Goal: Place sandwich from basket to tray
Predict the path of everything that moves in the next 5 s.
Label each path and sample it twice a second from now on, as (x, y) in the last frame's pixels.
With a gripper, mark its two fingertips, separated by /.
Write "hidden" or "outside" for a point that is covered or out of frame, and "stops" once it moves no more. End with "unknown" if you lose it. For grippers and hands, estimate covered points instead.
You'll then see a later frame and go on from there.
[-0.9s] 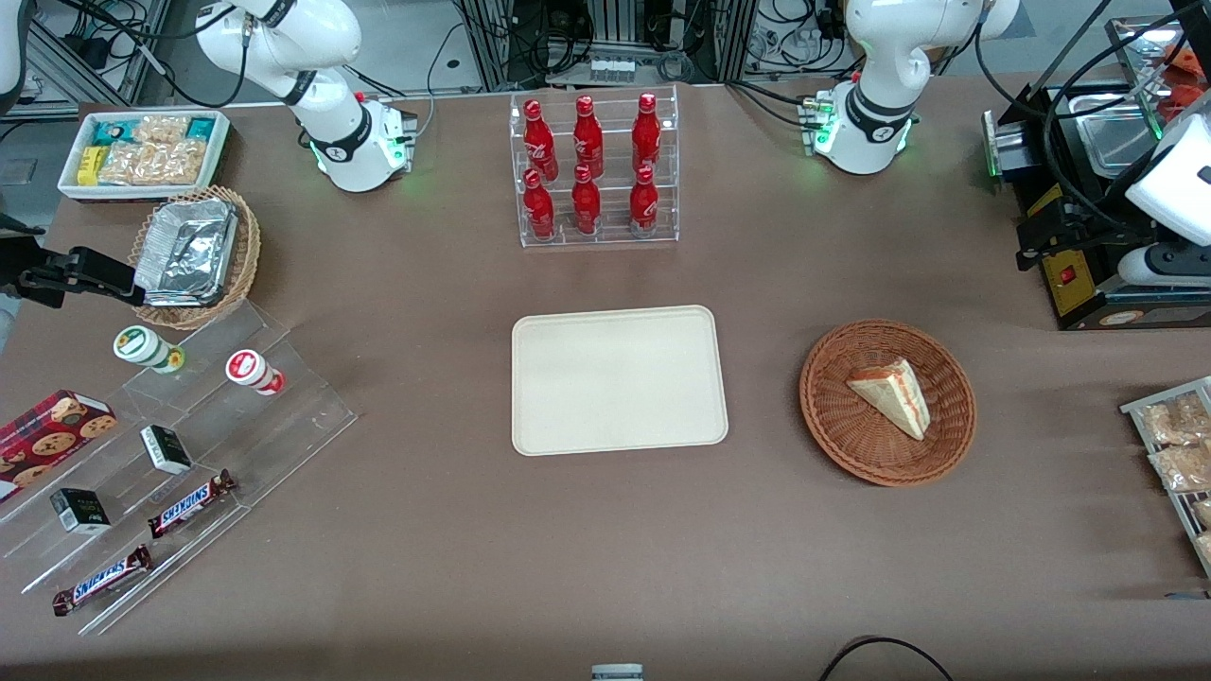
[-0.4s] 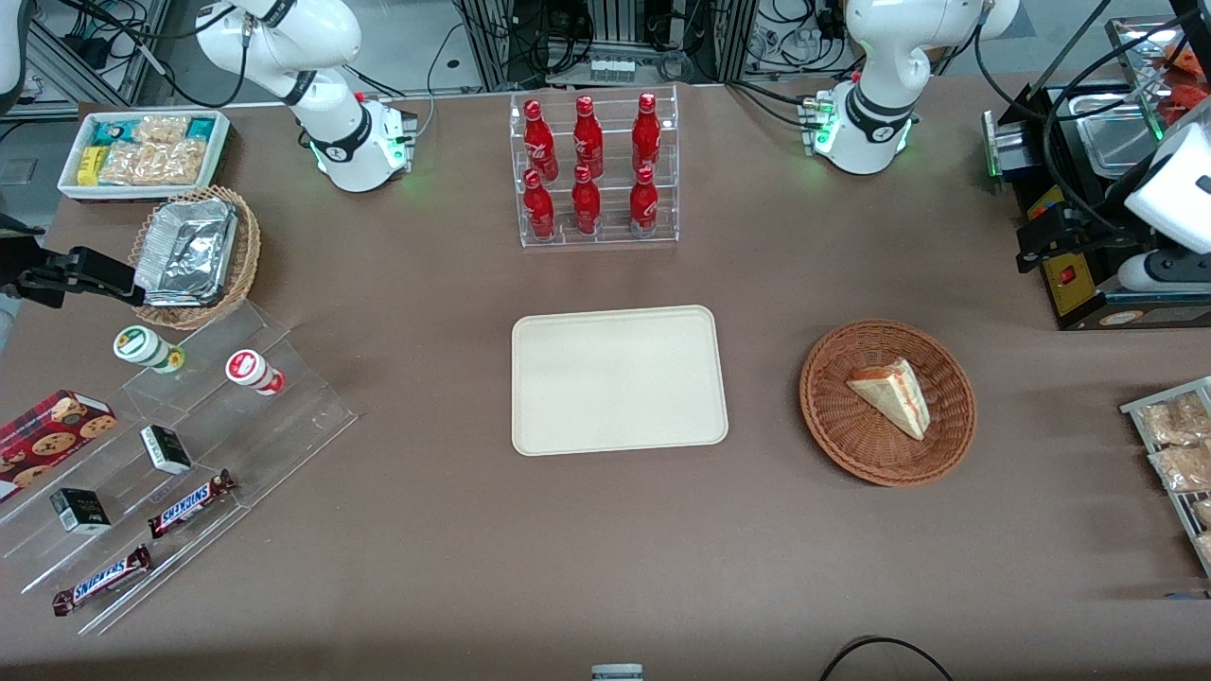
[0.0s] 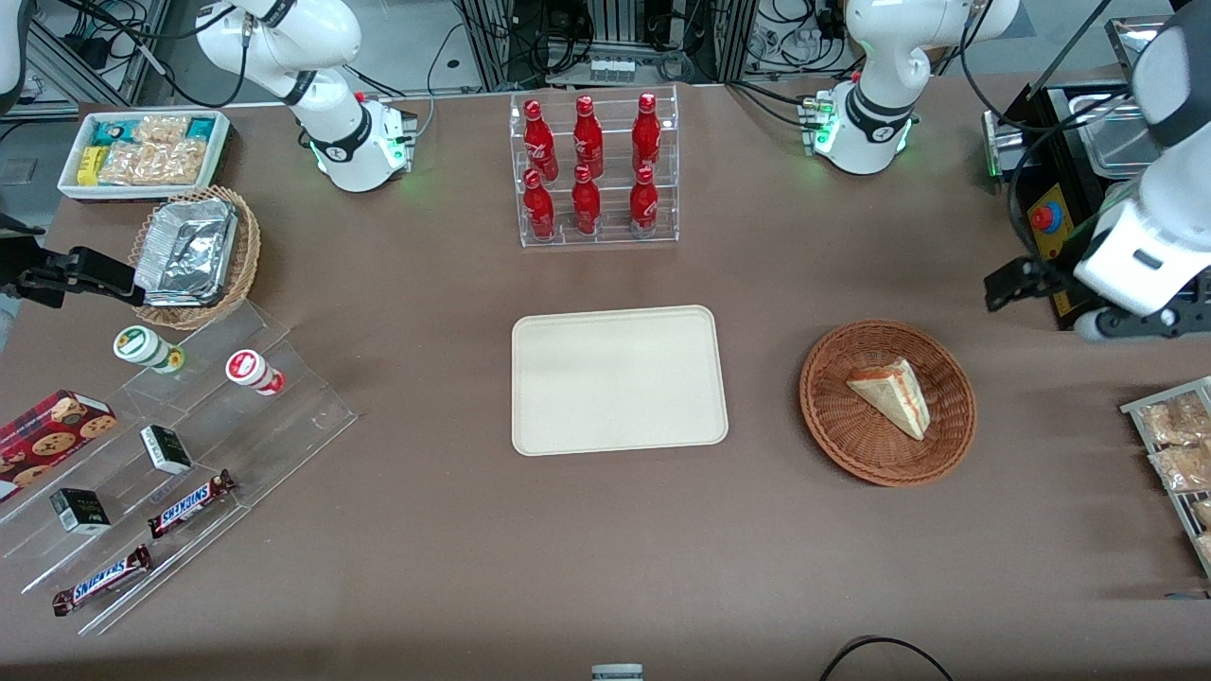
triangular sandwich: (893, 395) (893, 395) (893, 395) (893, 395) (893, 395) (900, 396) (878, 386) (782, 376) (670, 380) (632, 386) (620, 385)
gripper: (992, 305)/(1066, 299) (945, 370)/(994, 341) (909, 380)/(944, 345) (892, 390)/(923, 354) (882, 397)/(906, 368) (888, 393)/(897, 382) (899, 369)/(906, 362) (769, 348)/(779, 344) (659, 359)/(668, 358) (625, 367)/(634, 366) (614, 365)/(622, 364)

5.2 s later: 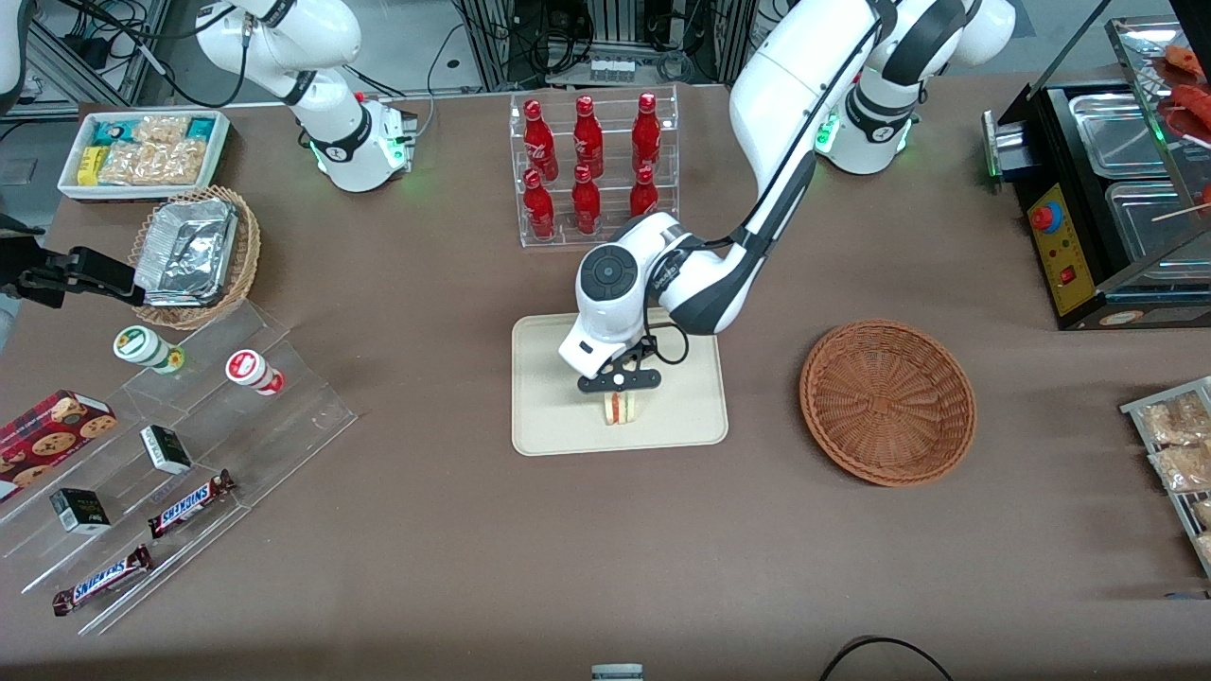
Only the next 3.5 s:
gripper: (614, 365)/(623, 364) (597, 367)/(633, 364) (604, 364)/(661, 351) (735, 339)/(799, 312) (870, 316)/(941, 292) (1009, 260)/(1090, 250) (1043, 240)/(1125, 239) (1048, 250)/(1131, 249)

